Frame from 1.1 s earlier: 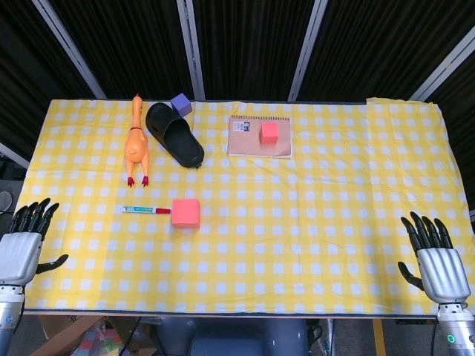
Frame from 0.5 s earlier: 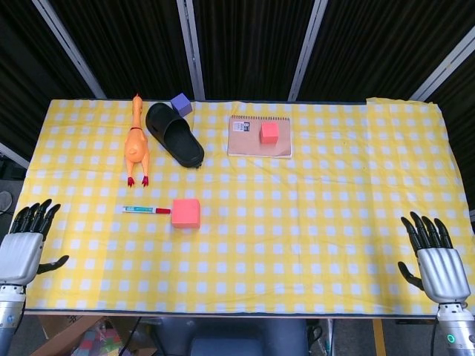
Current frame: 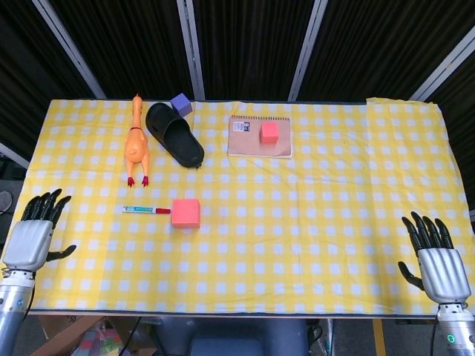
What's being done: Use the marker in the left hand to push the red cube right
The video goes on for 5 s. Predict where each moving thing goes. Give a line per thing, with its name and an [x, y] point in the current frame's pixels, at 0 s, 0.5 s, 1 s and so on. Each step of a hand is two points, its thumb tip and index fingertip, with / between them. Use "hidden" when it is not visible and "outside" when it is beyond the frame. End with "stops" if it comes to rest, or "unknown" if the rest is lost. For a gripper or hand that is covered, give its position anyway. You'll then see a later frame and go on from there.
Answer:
marker with red cap: [147, 210] [147, 210] [147, 210] [147, 210] [148, 210] [145, 210] [145, 214] [161, 213] [184, 213] [193, 215] [199, 215]
large red cube: [186, 214] [186, 214] [186, 214] [186, 214] [186, 214] [186, 214] [186, 214] [198, 213] [220, 214] [229, 215] [236, 215]
left robot hand: [75, 247]/[70, 197] [103, 225]/[103, 204] [125, 214]/[125, 200] [134, 214]/[134, 202] [137, 214]/[138, 206] [135, 214]/[136, 206] [134, 218]/[135, 211] [154, 217]/[155, 209] [175, 217]/[176, 209] [183, 218]/[185, 210] [189, 218]/[191, 211]

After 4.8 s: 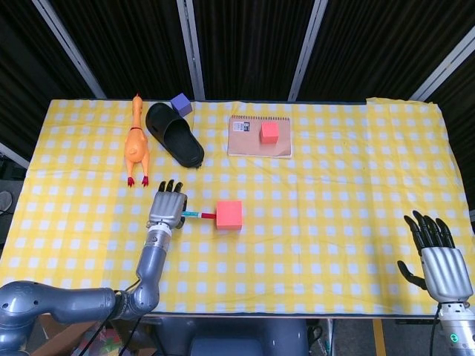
marker with red cap: [192, 214] [210, 216] [227, 216] [227, 215] [235, 216] [244, 217] [248, 217] [230, 211] [171, 212] [140, 214] [137, 216]
large red cube: [229, 215] [246, 216] [263, 218] [265, 219] [272, 219] [280, 219] [286, 220] stops
left robot hand: [183, 217]/[184, 210] [200, 219]/[201, 211] [216, 218]/[217, 210] [217, 217]/[218, 210] [224, 218]/[226, 211] [233, 219]/[235, 212] [237, 218]/[239, 211] [219, 213]/[221, 205] [160, 215]/[160, 208] [129, 218]/[129, 211] [122, 225]/[124, 202]

